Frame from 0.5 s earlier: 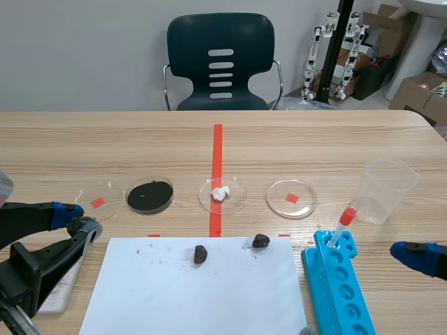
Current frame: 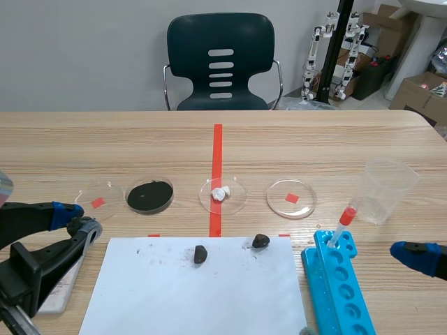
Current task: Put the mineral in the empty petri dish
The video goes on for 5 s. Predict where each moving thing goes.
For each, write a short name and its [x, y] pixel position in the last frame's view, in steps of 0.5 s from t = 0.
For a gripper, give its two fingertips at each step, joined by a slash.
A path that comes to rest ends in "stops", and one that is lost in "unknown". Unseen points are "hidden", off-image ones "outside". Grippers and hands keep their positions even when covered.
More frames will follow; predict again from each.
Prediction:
gray mineral rock: [80, 225] [94, 222] [109, 219] [138, 193] hidden hidden hidden hidden hidden hidden [101, 193]
robot's left gripper: [78, 214]/[88, 223] [78, 217]/[87, 226] [85, 204]/[95, 211] [130, 173]/[139, 176] [99, 163]/[107, 162] [94, 187]/[102, 186] [87, 187]/[95, 186] [87, 190]/[95, 189] [96, 192]/[104, 191] [91, 193]/[109, 190] [86, 191]/[109, 188]

